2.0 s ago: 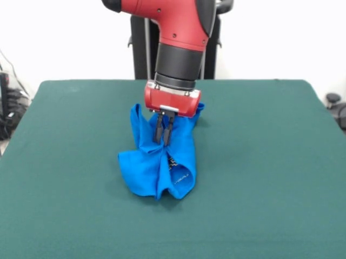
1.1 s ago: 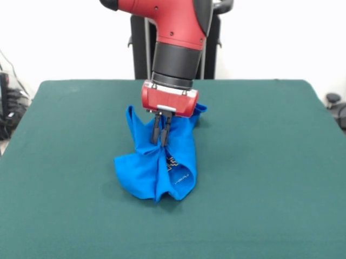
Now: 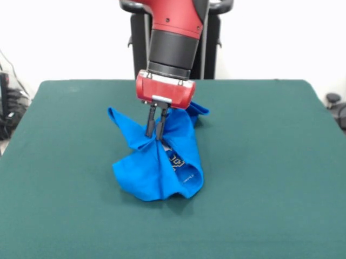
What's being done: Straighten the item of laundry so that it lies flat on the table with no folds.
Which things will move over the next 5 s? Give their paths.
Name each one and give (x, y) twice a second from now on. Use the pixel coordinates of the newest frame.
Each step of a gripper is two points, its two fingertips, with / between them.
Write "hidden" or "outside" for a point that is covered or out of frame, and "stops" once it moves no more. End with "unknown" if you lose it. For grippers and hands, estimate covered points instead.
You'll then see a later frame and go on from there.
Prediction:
blue printed T-shirt: (161, 153) (162, 154) (161, 155) (153, 161) stops
gripper: (156, 140)/(156, 140) (157, 140)/(157, 140) (158, 141)/(158, 141) (174, 143)/(152, 138) (167, 142)/(145, 138) (167, 143)/(146, 138) (166, 144)/(145, 138) (165, 130)/(147, 121) (163, 123)/(148, 113) (161, 127)/(147, 117) (157, 127)/(143, 117)

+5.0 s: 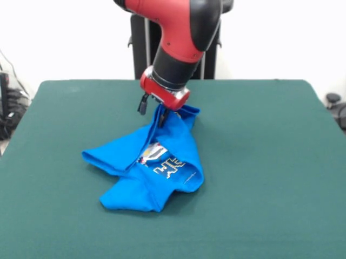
blue printed T-shirt: (151, 160) (149, 161) (146, 164) stops
gripper: (157, 127)/(143, 117) (142, 124)/(142, 124) (133, 126)/(133, 126) (127, 125)/(127, 125) (129, 126)/(129, 126) (132, 129)/(132, 129) (138, 131)/(138, 131) (140, 129)/(140, 129) (141, 128)/(141, 128) (138, 127)/(138, 127) (136, 126)/(136, 126)

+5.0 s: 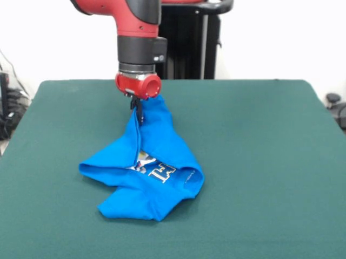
blue printed T-shirt: (144, 163) (145, 164) (144, 163) (141, 161) (140, 160) (139, 159) (134, 152) (127, 143) stops
gripper: (136, 126)/(136, 126) (139, 126)/(139, 126) (135, 124)/(135, 124) (123, 121)/(123, 121) (121, 120)/(121, 120) (122, 119)/(122, 119) (111, 113)/(111, 113) (100, 108)/(100, 108) (104, 109)/(104, 109) (105, 110)/(103, 110) (107, 113)/(97, 110)

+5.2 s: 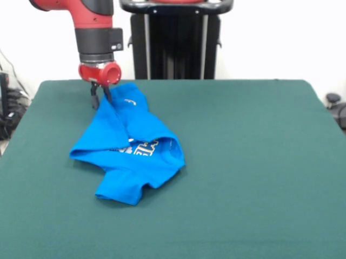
blue printed T-shirt: (127, 144) (127, 143) (122, 142) (116, 142) stops
gripper: (108, 114)/(98, 111) (103, 114)/(93, 111) (84, 108)/(75, 105) (72, 103)/(63, 100) (82, 106)/(73, 103) (95, 110)/(85, 107) (108, 117)/(97, 114) (114, 131)/(102, 127) (114, 131)/(102, 127) (114, 131)/(103, 127) (110, 130)/(110, 130)

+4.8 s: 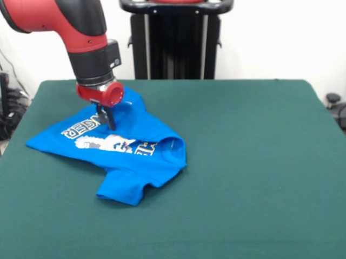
blue printed T-shirt: (116, 143) (117, 143) (118, 143) (120, 145) (122, 145) (123, 145) (124, 143) (128, 141) (133, 138) stops
gripper: (112, 130)/(105, 128) (110, 130)/(110, 130) (113, 132)/(113, 132) (134, 137)/(134, 137) (146, 137)/(146, 137) (146, 137)/(146, 137) (150, 133)/(146, 132) (160, 129)/(148, 126) (168, 122)/(155, 119) (169, 120)/(157, 117) (171, 120)/(159, 117)

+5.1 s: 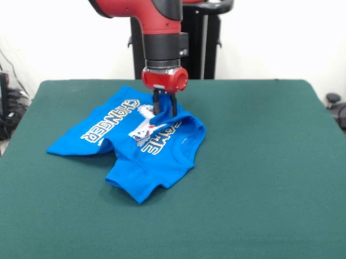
blue printed T-shirt: (134, 138) (138, 135) (144, 131) (147, 130) stops
gripper: (172, 120)/(160, 117) (183, 116)/(171, 113) (197, 106)/(186, 103) (207, 101)/(195, 99) (214, 101)/(201, 100) (230, 94)/(216, 93) (226, 82)/(213, 80) (210, 84)/(198, 81) (201, 98)/(190, 94) (192, 106)/(181, 101) (186, 116)/(177, 110)

